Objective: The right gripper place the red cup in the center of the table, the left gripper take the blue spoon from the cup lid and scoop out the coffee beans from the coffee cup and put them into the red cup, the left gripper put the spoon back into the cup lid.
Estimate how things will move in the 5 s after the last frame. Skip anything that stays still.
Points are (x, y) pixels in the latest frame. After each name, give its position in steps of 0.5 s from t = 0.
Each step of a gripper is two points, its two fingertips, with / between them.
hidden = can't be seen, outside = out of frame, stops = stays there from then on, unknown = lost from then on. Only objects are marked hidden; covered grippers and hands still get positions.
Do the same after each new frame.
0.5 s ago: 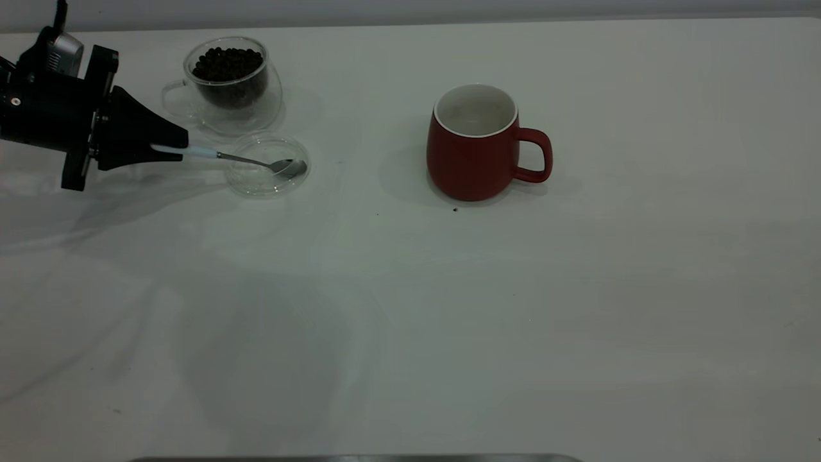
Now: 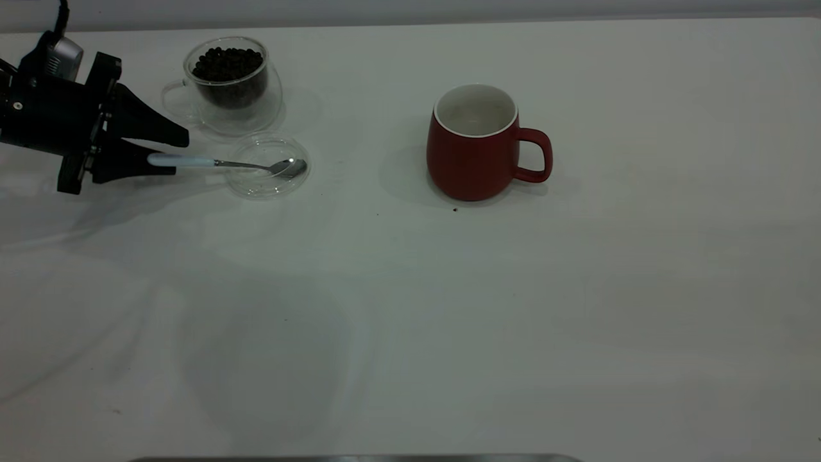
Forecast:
robot's left gripper: (169, 166)/(182, 139) (130, 232)/(158, 202) (2, 108)/(44, 80) outside outside outside outside outside outside outside outside

